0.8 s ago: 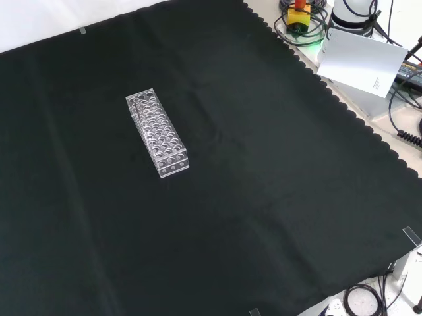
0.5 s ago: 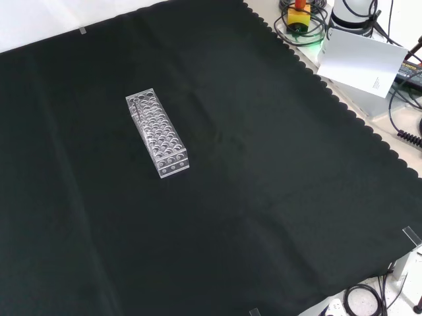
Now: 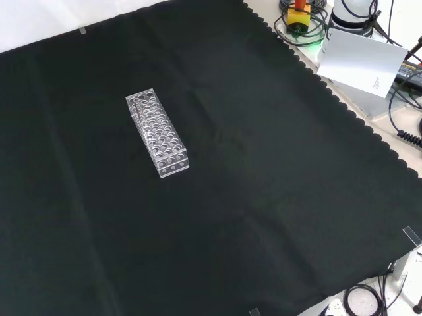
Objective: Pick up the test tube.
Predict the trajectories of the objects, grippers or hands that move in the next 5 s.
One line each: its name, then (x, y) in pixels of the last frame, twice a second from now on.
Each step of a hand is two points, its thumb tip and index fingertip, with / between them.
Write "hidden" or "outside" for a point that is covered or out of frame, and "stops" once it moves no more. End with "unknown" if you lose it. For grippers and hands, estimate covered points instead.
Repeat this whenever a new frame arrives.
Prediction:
five-fingered robot hand: outside outside outside outside (171, 9)/(123, 4) (162, 33)/(116, 25) (158, 62)/(116, 55) (157, 75)/(117, 71) (156, 88)/(119, 88) (156, 97)/(120, 99) (155, 101)/(123, 103)

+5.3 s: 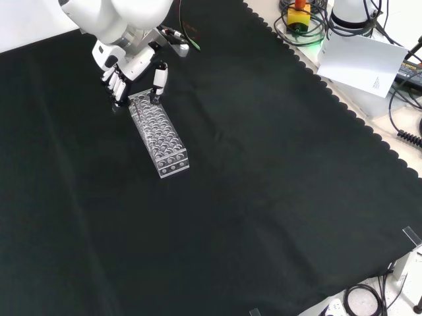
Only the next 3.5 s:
clear glass test tube: (140, 118) (140, 118) (140, 118) (139, 118) (138, 118) (136, 118) (138, 113) (136, 105)
five-fingered robot hand: (154, 103)/(125, 105) (152, 104)/(129, 105) (148, 105)/(130, 105) (145, 105)/(129, 105) (142, 106)/(128, 105) (138, 107)/(127, 105) (141, 99)/(131, 100) (138, 92)/(128, 92)

